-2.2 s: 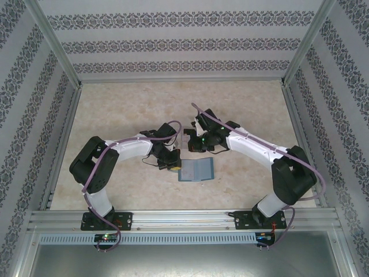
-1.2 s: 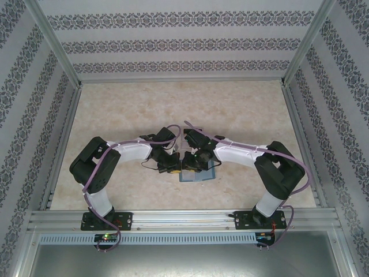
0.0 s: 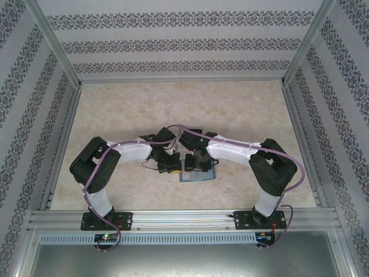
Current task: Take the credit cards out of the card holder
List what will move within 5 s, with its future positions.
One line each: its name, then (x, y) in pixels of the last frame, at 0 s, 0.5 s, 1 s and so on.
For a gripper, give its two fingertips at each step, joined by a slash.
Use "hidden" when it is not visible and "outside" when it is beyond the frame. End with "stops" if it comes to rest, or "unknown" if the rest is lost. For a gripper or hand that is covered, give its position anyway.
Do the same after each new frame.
robot's right gripper: (188, 172)/(196, 173) (186, 173)/(198, 173) (190, 173)/(202, 173) (197, 170)/(201, 170) (204, 171)/(204, 171) (206, 173)/(212, 172) (207, 170)/(213, 169) (200, 167)/(202, 167) (207, 168)/(207, 168) (210, 171)/(217, 170) (207, 164)/(208, 164)

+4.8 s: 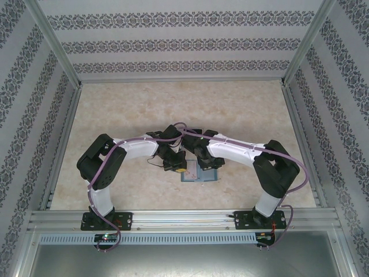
robot's left gripper: (187, 170)/(187, 170) (187, 170)/(187, 170) (190, 169)/(190, 169) (201, 170)/(201, 170) (202, 172)/(202, 172) (200, 172)/(204, 171) (201, 172)/(201, 172) (195, 169)/(195, 169) (188, 173)/(188, 173) stops
robot's right gripper: (210, 167)/(214, 166) (199, 165)/(200, 165) (202, 166)/(203, 166) (209, 166)/(210, 166) (204, 166)/(205, 166) (207, 163)/(209, 164) (202, 170)/(204, 171) (199, 170)/(201, 171) (192, 167)/(195, 168) stops

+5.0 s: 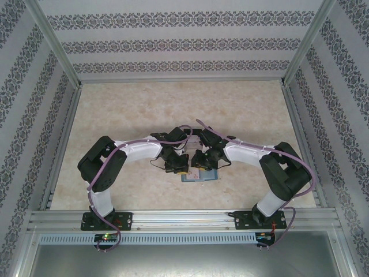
pale pink floral card: (193, 170) (194, 170) (195, 170) (195, 170) (195, 170) (193, 170) (194, 170) (197, 170) (202, 170) stops
robot's right gripper: (192, 168)/(197, 169) (194, 168)/(199, 169) (194, 168)/(200, 169) (194, 168)/(199, 170) (194, 168)/(199, 170) (195, 168)/(197, 169) (196, 169)/(196, 169) (202, 169)/(202, 169) (208, 167)/(208, 167) (203, 167)/(204, 167) (200, 168)/(202, 168)

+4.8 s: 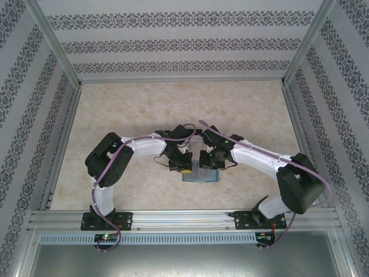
robot's left gripper: (192, 172)/(192, 172) (192, 172)/(192, 172) (192, 172)/(192, 172) (192, 172)/(192, 172) (188, 175)/(188, 175) (187, 175)/(187, 175) (189, 170)/(190, 170) (182, 169)/(183, 169) (179, 173)/(180, 173) (186, 173)/(186, 173) (186, 173)/(186, 173)
robot's right gripper: (200, 167)/(202, 168) (200, 168)/(202, 169) (206, 169)/(206, 169) (208, 170)/(208, 170) (204, 169)/(204, 169) (208, 169)/(208, 169) (205, 166)/(205, 166) (204, 159)/(204, 159) (198, 148)/(198, 148) (192, 134)/(192, 134) (190, 135)/(190, 135)

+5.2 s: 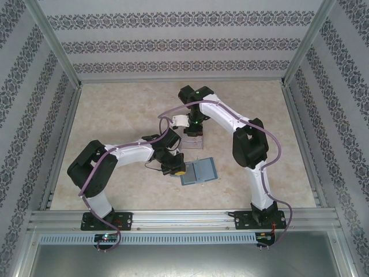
robot's left gripper: (186, 173)/(186, 173) (191, 173)/(191, 173) (197, 170)/(197, 170) (200, 170)/(201, 170) (201, 171)/(201, 171) (197, 169)/(198, 168) (187, 174)/(187, 174) (189, 175)/(189, 175) (192, 174)/(192, 174) (190, 171)/(190, 171) (186, 171)/(186, 171)
robot's right gripper: (189, 136)/(189, 136) (191, 135)/(192, 131) (205, 120)/(208, 117) (210, 135)/(213, 136) (207, 159)/(209, 159) (202, 166)/(204, 167) (200, 168)/(202, 169) (196, 170)/(198, 170) (194, 171)/(195, 171) (196, 172)/(197, 173) (197, 173)/(197, 173)

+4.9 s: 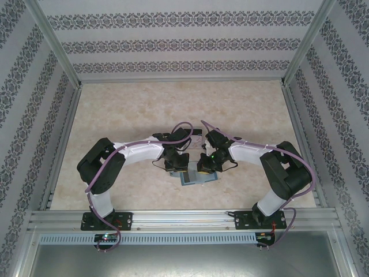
blue card holder: (198, 171) (200, 171) (202, 171) (205, 172) stops
black card: (189, 173) (191, 173) (193, 173) (196, 173) (198, 172) (198, 172) (198, 172) (198, 172) (198, 172) (199, 172) (201, 172)
robot's left gripper: (186, 171)/(186, 171) (188, 172)/(188, 172) (192, 171)/(193, 171) (197, 169)/(198, 169) (207, 164)/(207, 164) (214, 167)/(214, 167) (213, 166)/(214, 166) (201, 160)/(202, 159) (193, 170)/(193, 170) stops
robot's right gripper: (197, 173)/(197, 173) (197, 173)/(197, 173) (196, 172)/(198, 172) (199, 165)/(203, 166) (212, 160)/(216, 162) (216, 162)/(220, 164) (211, 169)/(214, 170) (201, 171)/(204, 172) (199, 170)/(201, 171) (198, 170)/(202, 171) (201, 170)/(206, 171)

